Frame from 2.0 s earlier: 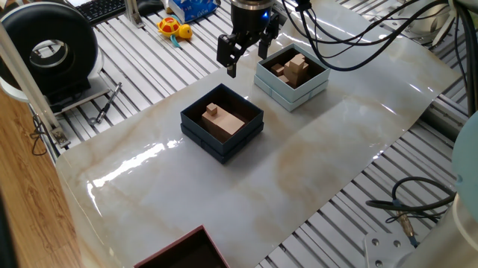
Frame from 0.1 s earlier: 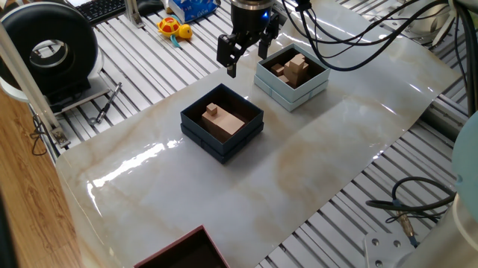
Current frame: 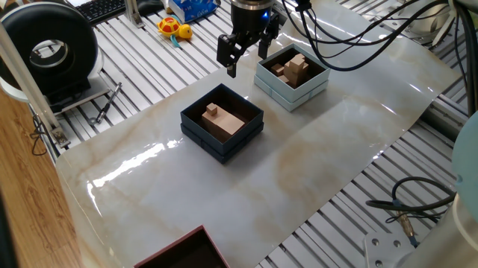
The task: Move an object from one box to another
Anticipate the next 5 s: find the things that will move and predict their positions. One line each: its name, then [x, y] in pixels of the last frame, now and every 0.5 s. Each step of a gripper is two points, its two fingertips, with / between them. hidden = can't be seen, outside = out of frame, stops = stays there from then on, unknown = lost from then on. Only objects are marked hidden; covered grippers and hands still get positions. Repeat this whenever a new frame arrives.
gripper: [232, 74]/[261, 58] [232, 74]/[261, 58] [232, 74]/[261, 59] [243, 67]/[243, 66] [240, 67]/[241, 66] [238, 72]/[238, 72] [238, 73]/[239, 72] [240, 70]/[241, 69] [242, 71]/[243, 71] [249, 73]/[250, 72] [237, 68]/[238, 67]

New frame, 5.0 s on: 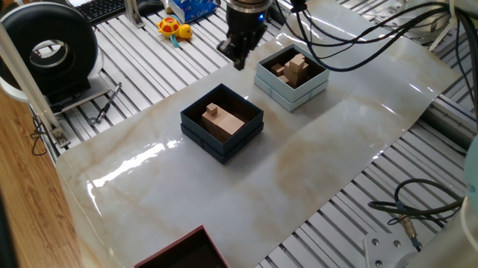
gripper: [237, 68]/[238, 67] [220, 66]/[222, 65] [211, 79]/[224, 72] [209, 90]/[224, 82] [211, 92]/[226, 85] [212, 92]/[226, 85] [207, 101]/[221, 95] [207, 107]/[221, 100] [206, 112]/[220, 105] [206, 114]/[219, 106] [211, 108]/[212, 108]

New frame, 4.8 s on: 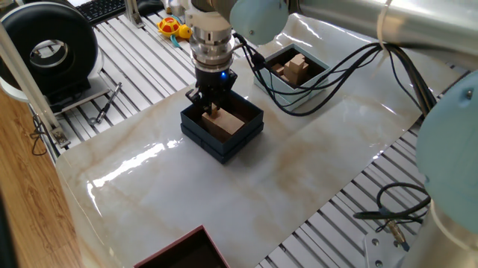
small wooden cube: [213, 109] [214, 102] [214, 95] [228, 87] [244, 79] [261, 71] [264, 68] [268, 64] [272, 60] [279, 57] [286, 54]
gripper: [211, 110]/[212, 109] [214, 103]/[214, 102] [213, 95]/[213, 94] [234, 80]/[234, 80] [244, 76]/[245, 76] [258, 73]/[259, 72] [252, 73]/[252, 72] [274, 62]/[275, 62] [271, 61]/[271, 60] [277, 58]/[277, 58] [291, 49]/[292, 49]

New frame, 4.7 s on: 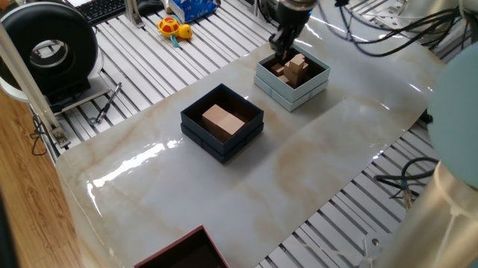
small wooden cube: [282, 56] [289, 53] [295, 50] [300, 50] [300, 53] stops
gripper: [279, 57]/[280, 56] [292, 48]/[293, 48] [293, 49]/[293, 48] [297, 51]/[297, 51] [298, 54]/[298, 54] [299, 56]/[299, 56] [299, 56]/[300, 55] [298, 56]/[300, 54] [297, 57]/[301, 53] stops

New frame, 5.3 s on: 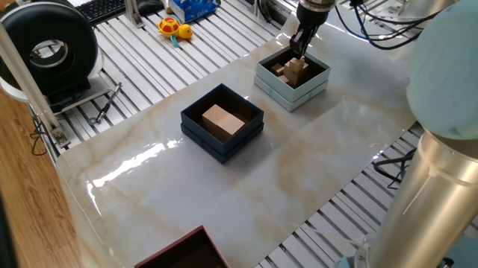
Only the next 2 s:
gripper: [294, 59]/[301, 51] [294, 59]/[302, 50] [298, 50]/[304, 43] [298, 38]/[299, 38] [298, 36]/[298, 36]

